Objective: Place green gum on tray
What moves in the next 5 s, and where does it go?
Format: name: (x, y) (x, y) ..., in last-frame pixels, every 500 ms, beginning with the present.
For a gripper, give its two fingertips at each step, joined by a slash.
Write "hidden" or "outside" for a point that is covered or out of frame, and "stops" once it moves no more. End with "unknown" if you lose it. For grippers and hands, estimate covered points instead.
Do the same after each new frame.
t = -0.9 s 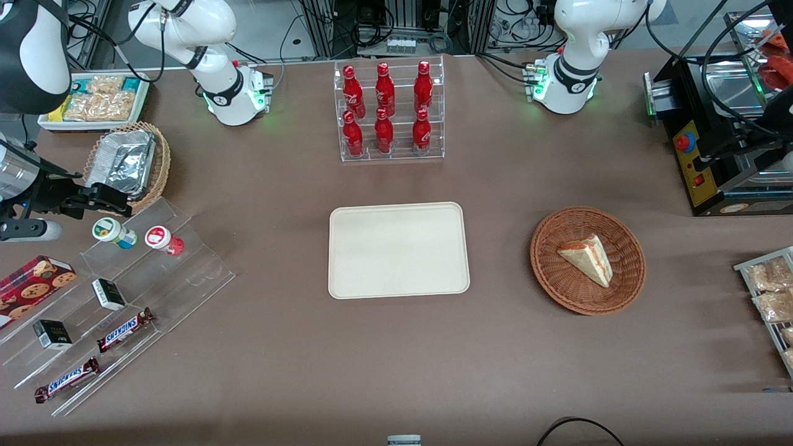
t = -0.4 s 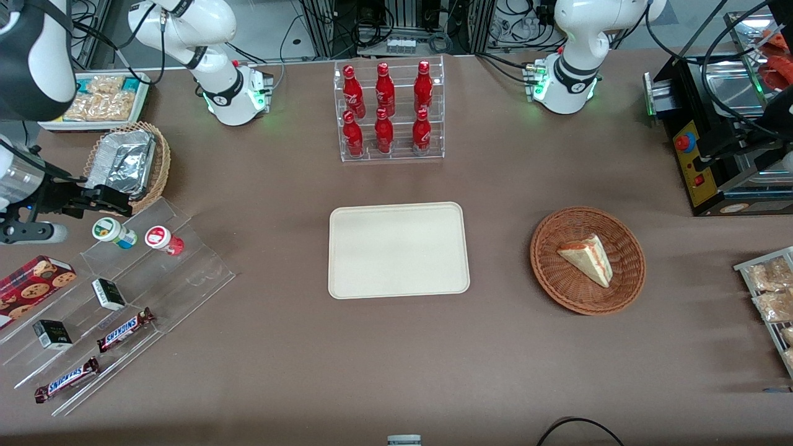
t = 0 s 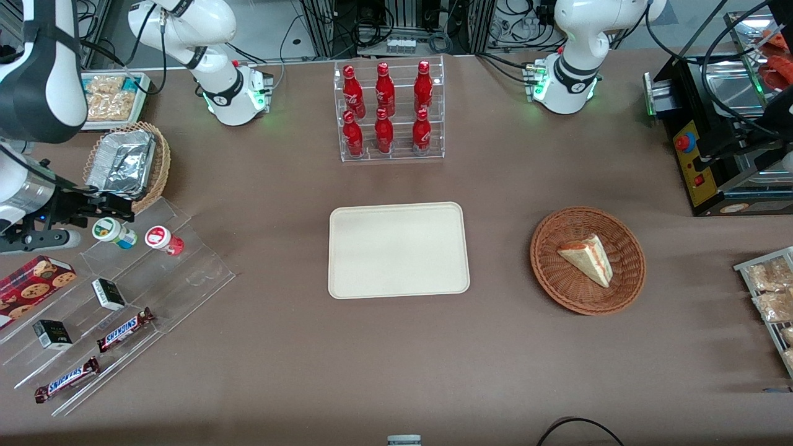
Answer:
green gum canister: (114, 232) (114, 232) (114, 232) (114, 232) (114, 232) (112, 234) (122, 232) (174, 228) (224, 227) hidden hidden
gripper: (88, 223)/(132, 218) (69, 233)/(110, 218) (80, 238)/(117, 218) (85, 239)/(121, 220) (93, 239)/(121, 225) (96, 240)/(119, 228) (88, 237)/(111, 224) (149, 234)/(174, 222) (247, 222)/(272, 215) (327, 226)/(351, 224) (373, 233)/(394, 231)

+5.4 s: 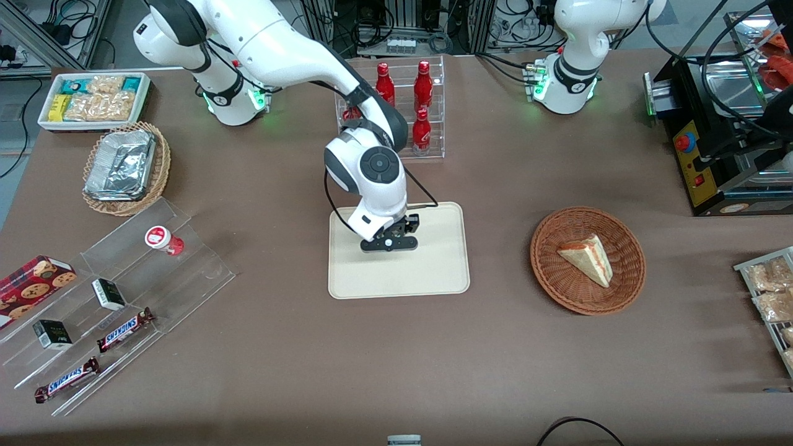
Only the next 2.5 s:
gripper: (382, 236)/(403, 235) (385, 237)/(405, 236) (381, 240)/(414, 237) (347, 242)/(384, 241) (245, 209)/(287, 207) (154, 204)/(197, 201)

